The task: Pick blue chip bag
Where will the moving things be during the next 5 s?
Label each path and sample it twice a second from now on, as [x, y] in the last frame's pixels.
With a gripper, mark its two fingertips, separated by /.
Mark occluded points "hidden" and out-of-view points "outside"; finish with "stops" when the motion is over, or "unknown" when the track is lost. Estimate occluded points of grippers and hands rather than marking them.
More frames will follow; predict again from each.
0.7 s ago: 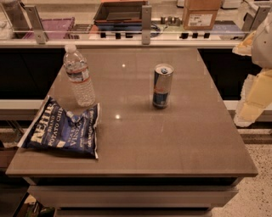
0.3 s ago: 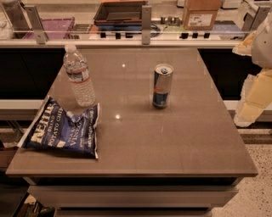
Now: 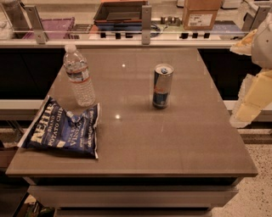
robot gripper: [236, 124]/[231, 50] [221, 131]/[218, 52] [198, 138]/[198, 57] [171, 142]/[178, 61] [146, 139]/[162, 61] [143, 138]/[157, 60] [132, 142]/[142, 67] [118, 152]/[127, 78] [107, 155]/[118, 82] [98, 153]/[110, 84] [90, 152]/[102, 87]

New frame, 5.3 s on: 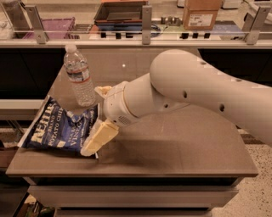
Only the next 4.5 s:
blue chip bag: [63, 129] [60, 131] [57, 132] [55, 132] [55, 127] [56, 122] [54, 120] [51, 116] [46, 107] [43, 98]
robot gripper: [85, 153]/[96, 89] [80, 153]/[90, 94] [75, 154]/[85, 99] [72, 151]/[80, 104] [70, 143]/[76, 112] [69, 134]/[73, 120] [66, 131]/[70, 121] [65, 127]/[69, 117] [62, 120]/[65, 108] [60, 112]/[63, 100]

